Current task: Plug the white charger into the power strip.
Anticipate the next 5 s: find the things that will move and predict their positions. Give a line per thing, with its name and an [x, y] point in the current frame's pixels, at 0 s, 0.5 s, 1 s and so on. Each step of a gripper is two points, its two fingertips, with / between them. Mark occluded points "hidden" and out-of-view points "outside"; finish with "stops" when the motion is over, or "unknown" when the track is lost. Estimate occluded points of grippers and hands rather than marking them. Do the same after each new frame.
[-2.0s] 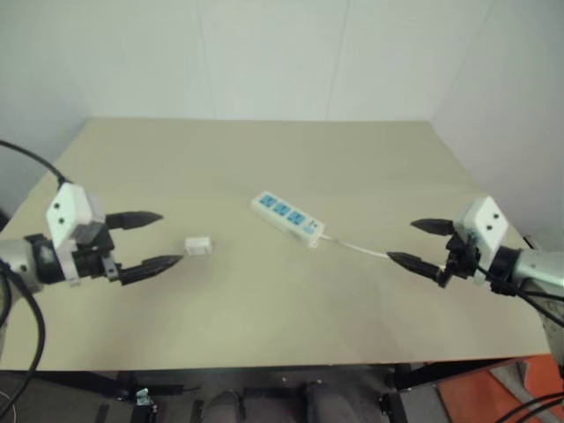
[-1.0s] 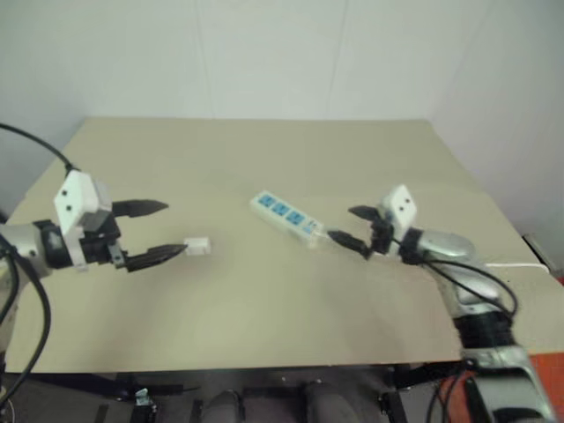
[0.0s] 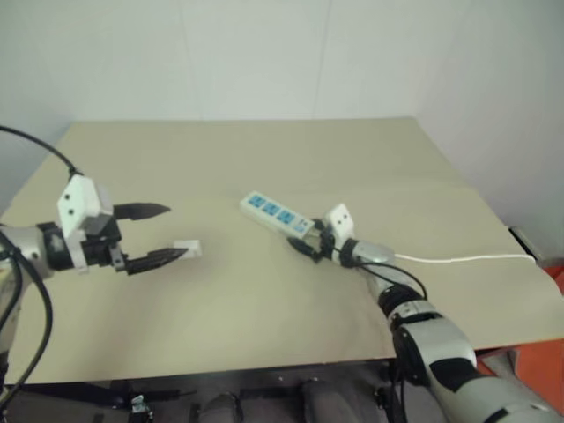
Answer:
white power strip with blue sockets: [277, 218] [269, 218] [267, 259] [272, 280] [269, 279] [262, 282] [248, 300] [248, 304] [248, 302] stops
white charger: [187, 249] [180, 252] [183, 250] [186, 249] [184, 250] [181, 250] [179, 251] [183, 250] [185, 250] [186, 248] [240, 188]
left gripper: [171, 209]/[189, 249] [170, 207]/[189, 248] [171, 208]/[190, 249] [175, 208]/[193, 249] [175, 206]/[193, 247] [180, 198]/[192, 239] [198, 187]/[207, 221] [187, 222]/[189, 248] [186, 239]/[191, 264] [189, 243]/[194, 259] [248, 176]/[252, 190]
right gripper: [307, 220]/[286, 239] [298, 220]/[278, 239] [305, 254]/[290, 283] [306, 270]/[295, 308] [298, 267]/[287, 301] [291, 268]/[281, 301] [275, 278]/[272, 315] [274, 280]/[272, 318] [275, 280]/[271, 317] stops

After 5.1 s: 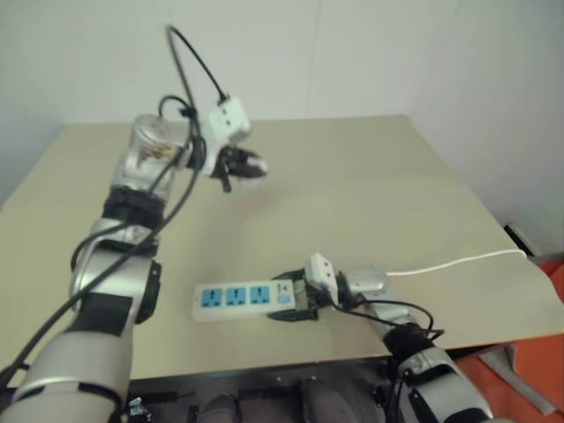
white charger: [253, 173] [261, 202] [259, 257] [261, 280] [262, 287] [262, 289] [260, 291] [257, 294] [258, 294] [260, 293] [263, 291]
left gripper: [263, 160]/[267, 173] [270, 186]/[276, 200] [268, 244]/[272, 259] [270, 267]/[273, 284] [272, 275]/[274, 292] [272, 277]/[274, 294] [271, 280]/[273, 297] [268, 283]/[270, 300] [261, 283]/[264, 307] [249, 263]/[252, 299] [235, 227]/[239, 266]
right gripper: [271, 279]/[267, 315] [270, 279]/[266, 315] [270, 279]/[267, 315] [271, 279]/[267, 315] [271, 279]/[267, 315] [271, 279]/[267, 315] [271, 279]/[267, 315] [270, 280]/[266, 316] [271, 280]/[267, 316] [271, 278]/[268, 317] [286, 272]/[284, 311]

